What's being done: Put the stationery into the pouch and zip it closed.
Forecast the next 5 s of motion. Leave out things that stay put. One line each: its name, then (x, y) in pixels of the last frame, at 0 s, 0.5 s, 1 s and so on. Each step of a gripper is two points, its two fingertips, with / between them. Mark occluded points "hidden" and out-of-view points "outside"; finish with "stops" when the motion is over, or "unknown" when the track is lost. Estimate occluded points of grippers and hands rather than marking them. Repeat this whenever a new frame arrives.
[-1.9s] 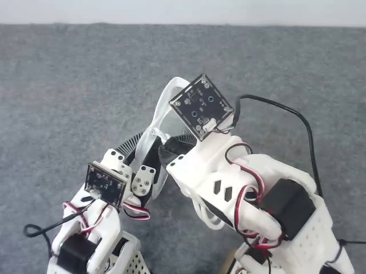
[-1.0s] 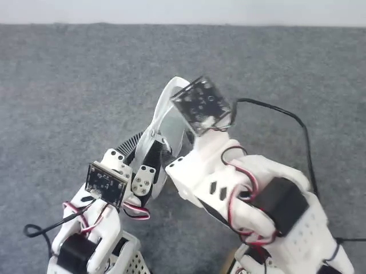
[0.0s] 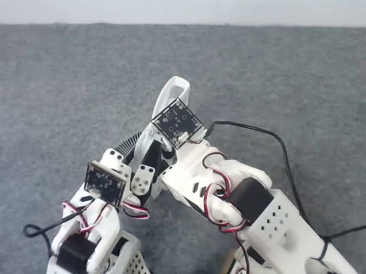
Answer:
translucent mesh zipper pouch: (162, 134) (161, 134) (162, 131) (154, 129) (156, 133) (159, 137) (160, 138) (160, 138) (164, 136) (169, 132) (168, 124)
left gripper: (146, 131)/(156, 139) (146, 130)/(156, 137) (149, 128)/(158, 135) (143, 127)/(149, 137) (148, 131)/(153, 141) (155, 135)/(159, 146) (156, 136)/(161, 147) (156, 136)/(161, 147) (160, 139)/(165, 149) (164, 142)/(169, 152) (164, 140)/(170, 148)
right gripper: (160, 147)/(169, 143) (161, 143)/(170, 138) (164, 143)/(174, 141) (173, 157)/(183, 153) (171, 161)/(180, 156) (166, 163)/(175, 157) (162, 159)/(175, 151) (168, 154)/(178, 147) (176, 133)/(185, 126) (184, 108)/(193, 102) (181, 94)/(191, 84)

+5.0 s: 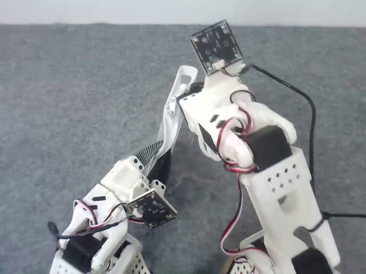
translucent mesh zipper pouch: (168, 124) (168, 123) (176, 131) (179, 136) (167, 122) (166, 132) (166, 137) (164, 137) (163, 137) (163, 136) (163, 134)
left gripper: (164, 140)/(170, 148) (164, 140)/(170, 147) (171, 148)/(180, 160) (171, 147)/(184, 165) (160, 128)/(164, 146) (153, 135)/(168, 155) (159, 140)/(174, 157) (168, 143)/(178, 156) (176, 146)/(183, 155) (176, 143)/(181, 152) (175, 143)/(181, 152)
right gripper: (181, 94)/(191, 84) (182, 86)/(192, 77) (193, 108)/(203, 100) (200, 135)/(209, 129) (197, 161)/(206, 155) (193, 171)/(202, 165) (193, 168)/(201, 162) (193, 163)/(201, 157) (193, 158)/(201, 152) (200, 137)/(208, 132) (207, 124)/(214, 119)

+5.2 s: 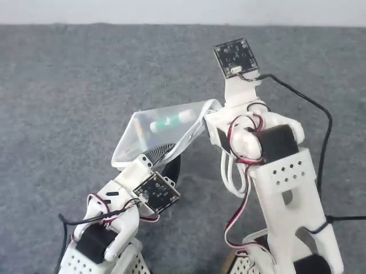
translucent mesh zipper pouch: (164, 134) (164, 131) (165, 131) (163, 131) (162, 130) (164, 130) (169, 129) (168, 129) (163, 131) (158, 132) (166, 165)
left gripper: (176, 143)/(181, 152) (176, 143)/(181, 153) (176, 144)/(181, 154) (176, 144)/(181, 153) (176, 145)/(181, 153) (176, 146)/(180, 154) (175, 147)/(179, 156) (171, 146)/(177, 156) (152, 143)/(170, 155) (133, 140)/(162, 154) (112, 138)/(146, 146)
right gripper: (210, 119)/(217, 115) (222, 109)/(229, 106) (235, 95)/(241, 92) (234, 90)/(240, 88) (235, 89)/(243, 87) (241, 92)/(251, 90) (242, 101)/(265, 98) (240, 126)/(270, 121) (240, 142)/(266, 136) (240, 159)/(261, 150) (238, 163)/(258, 156)

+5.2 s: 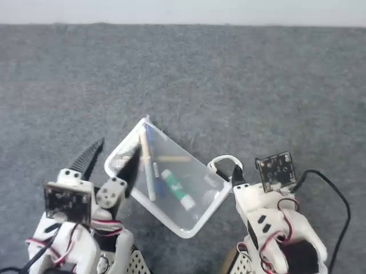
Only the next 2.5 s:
left gripper: (104, 137)/(140, 143) (95, 135)/(99, 136) (104, 146)/(108, 147) (106, 149)/(110, 149) (108, 151)/(112, 152) (110, 154)/(114, 155)
right gripper: (237, 164)/(256, 159) (249, 171)/(254, 171) (255, 188)/(260, 188) stops

